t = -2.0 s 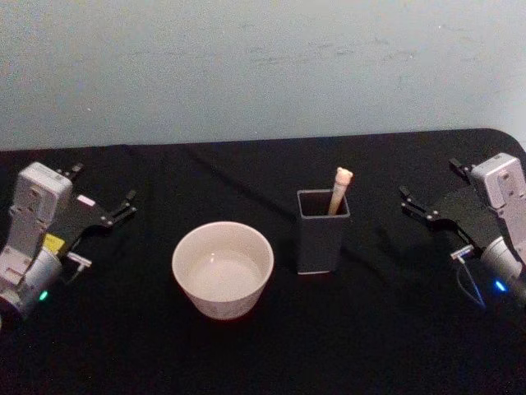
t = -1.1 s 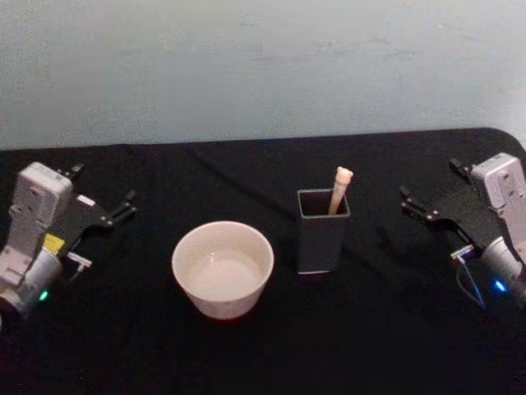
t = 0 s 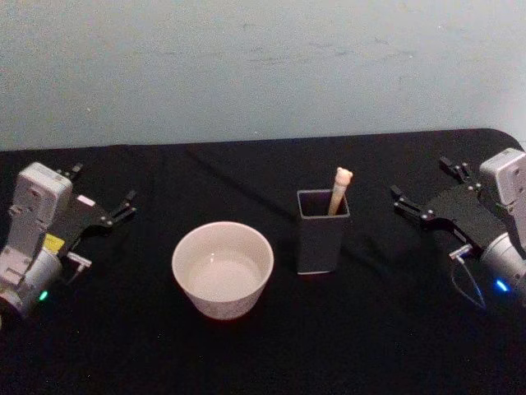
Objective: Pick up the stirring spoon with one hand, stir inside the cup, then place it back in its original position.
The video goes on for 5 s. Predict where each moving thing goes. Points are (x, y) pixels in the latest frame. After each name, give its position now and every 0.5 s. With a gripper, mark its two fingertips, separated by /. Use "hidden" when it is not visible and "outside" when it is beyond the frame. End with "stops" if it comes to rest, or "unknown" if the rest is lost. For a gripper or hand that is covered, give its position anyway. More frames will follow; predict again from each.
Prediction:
metal spoon with beige handle: (330, 214) (330, 214) (330, 214) (330, 214) (330, 214) (330, 214) (331, 214) (331, 210) (333, 185) (334, 148) (288, 174)
robot's right gripper: (397, 190)/(443, 163) (367, 202)/(405, 173) (337, 194)/(370, 167) (323, 191)/(354, 166) (321, 191)/(353, 165) (326, 185)/(348, 168) (335, 181)/(343, 174) (334, 179)/(341, 173) (337, 151)/(344, 144) (353, 99)/(362, 91) (291, 115)/(299, 107)

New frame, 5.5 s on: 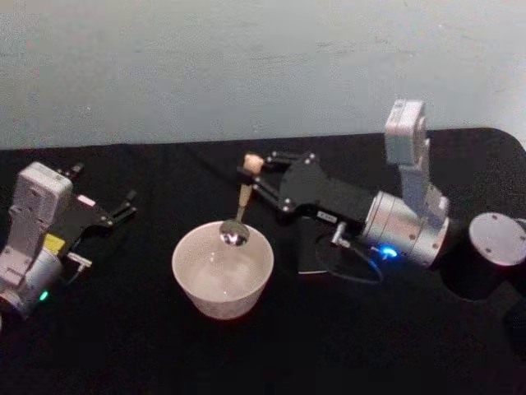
metal spoon with beige handle: (242, 201) (232, 223) (229, 234) (236, 233) (237, 250) (229, 258) (219, 248) (226, 235) (234, 237) (238, 256) (223, 251)
robot's right gripper: (243, 169)/(249, 158) (227, 197)/(234, 187) (223, 209)/(229, 199) (235, 203)/(241, 193) (249, 215)/(256, 204) (221, 237)/(227, 226) (215, 213)/(221, 203) (225, 202)/(232, 192) (238, 202)/(244, 192) (242, 228)/(248, 218) (214, 230)/(221, 219)

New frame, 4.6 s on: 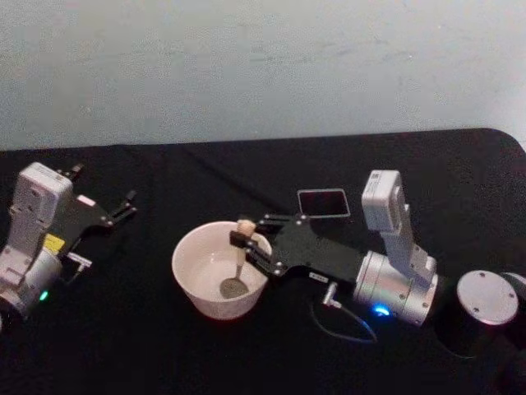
metal spoon with beige handle: (239, 260) (219, 249) (234, 230) (244, 238) (237, 252) (220, 255) (227, 256) (234, 257) (237, 252) (234, 238) (230, 225)
robot's right gripper: (237, 233)/(243, 222) (215, 223)/(221, 212) (230, 202)/(237, 193) (245, 204)/(252, 195) (234, 238)/(240, 227) (210, 212)/(217, 201) (226, 198)/(233, 188) (243, 209)/(250, 199) (219, 239)/(225, 228) (207, 206)/(214, 196) (221, 199)/(228, 189)

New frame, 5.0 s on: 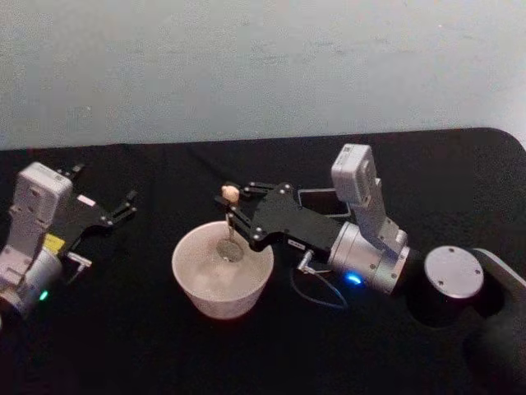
metal spoon with beige handle: (230, 225) (245, 191) (288, 143) (330, 143) (331, 156) (333, 168) (331, 185) (325, 205) (324, 215) stops
robot's right gripper: (221, 199)/(228, 189) (239, 162)/(247, 152) (294, 105)/(303, 95) (336, 112)/(345, 102) (348, 126)/(356, 117) (343, 134)/(351, 125) (332, 154)/(340, 145) (324, 176)/(331, 169) (319, 190)/(327, 183) (318, 190)/(328, 181) (308, 197)/(335, 172)

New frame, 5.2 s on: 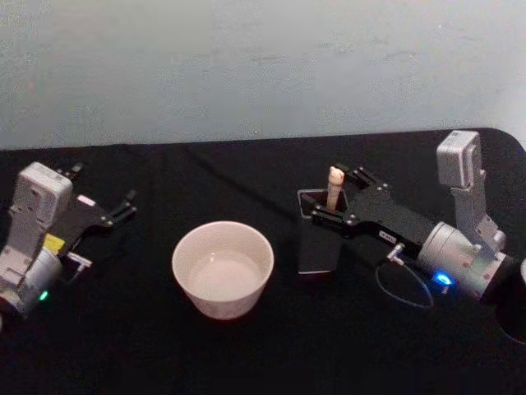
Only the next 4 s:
robot's right gripper: (306, 199)/(338, 170) (320, 142)/(361, 110) (370, 148)/(417, 130) (362, 181)/(407, 162) (363, 177)/(407, 159) stops

